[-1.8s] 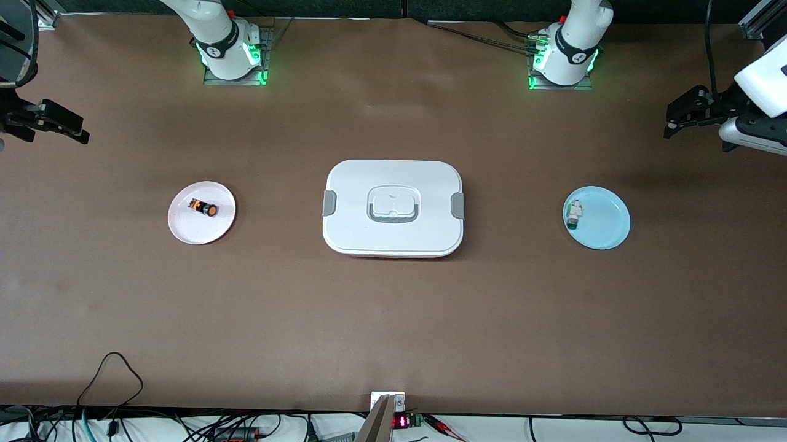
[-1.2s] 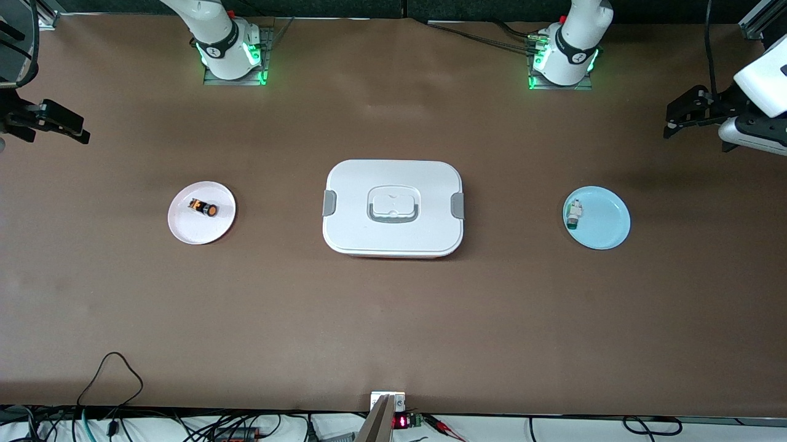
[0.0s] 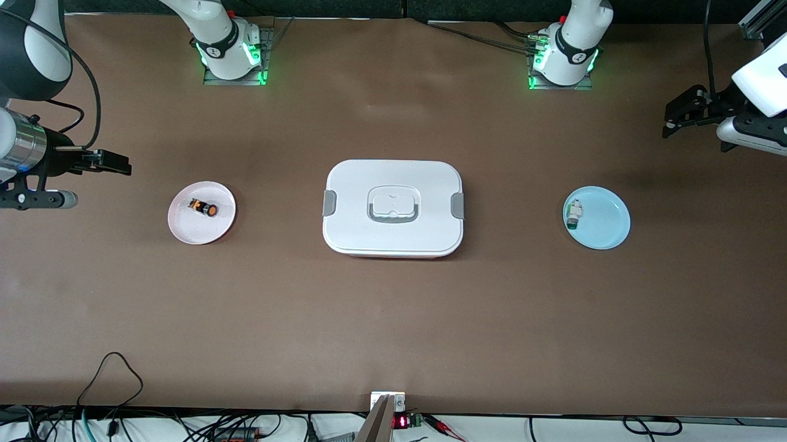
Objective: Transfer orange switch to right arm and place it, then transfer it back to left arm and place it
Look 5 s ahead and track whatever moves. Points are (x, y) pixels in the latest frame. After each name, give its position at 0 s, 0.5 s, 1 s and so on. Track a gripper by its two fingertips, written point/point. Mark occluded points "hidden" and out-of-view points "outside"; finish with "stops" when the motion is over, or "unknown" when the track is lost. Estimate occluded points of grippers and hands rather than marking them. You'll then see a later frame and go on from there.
robot's right gripper: (82, 170)/(127, 170) (88, 176)/(131, 176) (91, 181)/(133, 182) (97, 183)/(139, 183) (107, 186)/(148, 188) (112, 186)/(154, 188) (111, 197)/(150, 200) (123, 207)/(160, 211) (141, 203)/(176, 208) (154, 203)/(187, 208) (166, 203)/(198, 209)

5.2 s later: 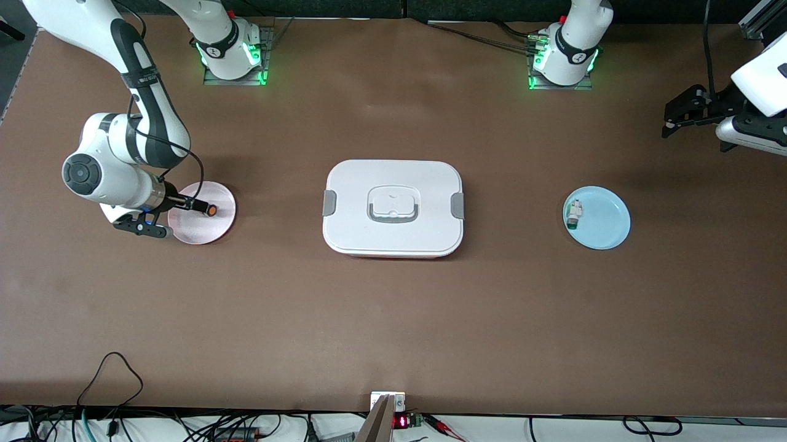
orange and black switch: (204, 207) (204, 207) (204, 207) (204, 207) (204, 207) (204, 207) (204, 208) (194, 209) (179, 209) (173, 209) (167, 210)
robot's right gripper: (172, 201)/(202, 208) (176, 200)/(206, 208) (183, 199)/(212, 207) (187, 199)/(214, 208) (189, 201)/(216, 210) (189, 202)/(216, 211) (191, 206)/(213, 209) (184, 210)/(207, 211) (163, 210)/(188, 209) (157, 210)/(183, 209) (152, 212)/(178, 210)

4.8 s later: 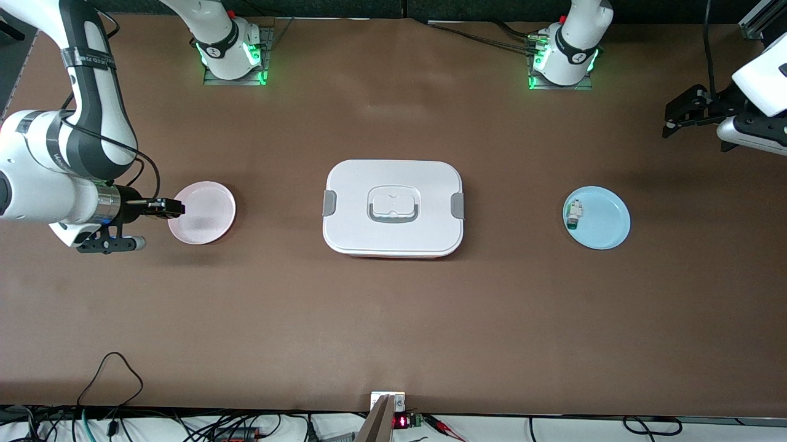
orange and black switch: (170, 209) (163, 211) (152, 203) (138, 189) (143, 182) (169, 178) (215, 177) (258, 172) (282, 172) (333, 183) (390, 178)
robot's left gripper: (665, 133)/(719, 147) (665, 133)/(719, 147) (677, 135)/(732, 146) (679, 135)/(733, 146) (651, 104)/(699, 117) (637, 79)/(671, 102) (647, 123)/(641, 136) (625, 142)/(614, 141) (528, 168)/(525, 158) (450, 181)/(453, 164) (428, 181)/(432, 168)
robot's right gripper: (155, 211)/(180, 209) (148, 214)/(175, 211) (142, 212)/(171, 207) (132, 194)/(163, 187) (136, 192)/(171, 179) (166, 191)/(199, 171) (209, 197)/(233, 165) (260, 193)/(271, 155) (293, 192)/(295, 151) (342, 204)/(342, 165) (400, 198)/(403, 158)

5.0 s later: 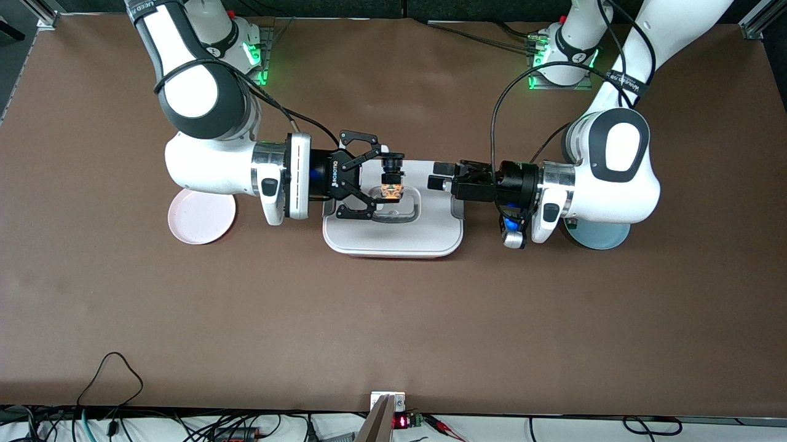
orange and black switch: (391, 178) (406, 176) (409, 176) (410, 177) (411, 177) (411, 177) (420, 175) (474, 153) (552, 171) (628, 191) (624, 212)
robot's left gripper: (428, 181)/(432, 168) (416, 184)/(422, 175) (413, 189)/(419, 180) (406, 187)/(410, 180) (403, 184)/(406, 179) (403, 184)/(406, 179) (411, 180)/(416, 177) (462, 153)/(471, 159) (558, 159)/(564, 170) (623, 189)/(627, 202) (619, 207)/(621, 220)
robot's right gripper: (400, 198)/(403, 158) (415, 194)/(419, 155) (419, 194)/(423, 155) (419, 194)/(423, 156) (419, 194)/(424, 156) (415, 197)/(421, 148) (397, 211)/(404, 162) (337, 236)/(345, 189) (283, 242)/(297, 202) (228, 238)/(249, 216) (185, 197)/(218, 189)

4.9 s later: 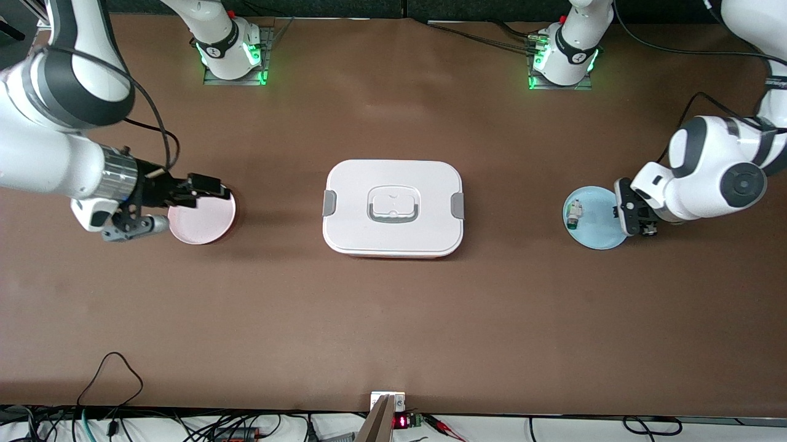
orange and black switch: (626, 211) (612, 217) stops
robot's left gripper: (622, 206)/(624, 218) (607, 211)/(609, 222) (605, 212)/(608, 223) (604, 215)/(606, 225) (603, 212)/(607, 228) (613, 204)/(623, 234) (650, 199)/(672, 232) (674, 184)/(714, 210) (687, 158)/(736, 173) (683, 140)/(735, 153) (666, 141)/(720, 152)
robot's right gripper: (194, 202)/(226, 194) (120, 163)/(164, 161) (27, 151)/(76, 162) (41, 161)/(86, 171) (49, 144)/(93, 152) (53, 146)/(98, 152) (42, 148)/(89, 152) (43, 149)/(89, 153) (45, 150)/(91, 153) (50, 151)/(97, 153) (53, 151)/(100, 153)

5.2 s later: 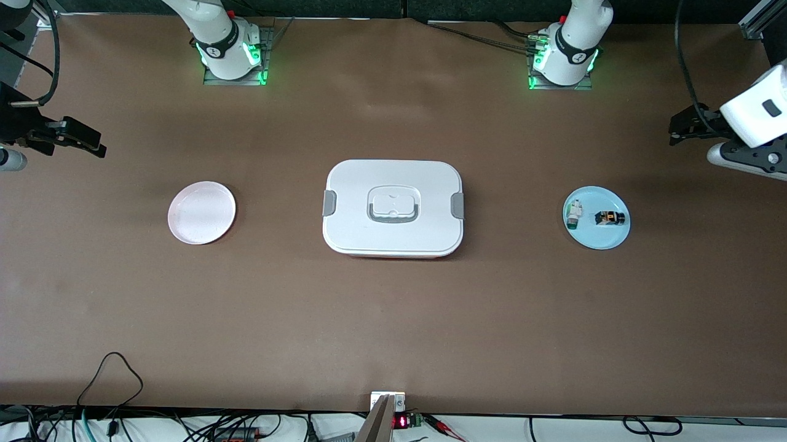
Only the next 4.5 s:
robot's left gripper: (673, 140)/(727, 153) (667, 137)/(719, 155) (682, 114)/(735, 131) (679, 121)/(732, 135) (680, 124)/(733, 136) (680, 132)/(734, 144) (680, 134)/(734, 147) (673, 133)/(728, 147) stops
robot's right gripper: (54, 151)/(101, 153) (46, 144)/(94, 147) (45, 137)/(94, 139) (47, 130)/(95, 133) (51, 126)/(99, 128) (47, 123)/(96, 125) (44, 118)/(93, 119) (40, 116)/(90, 118) (46, 109)/(96, 110) (47, 105)/(96, 107)

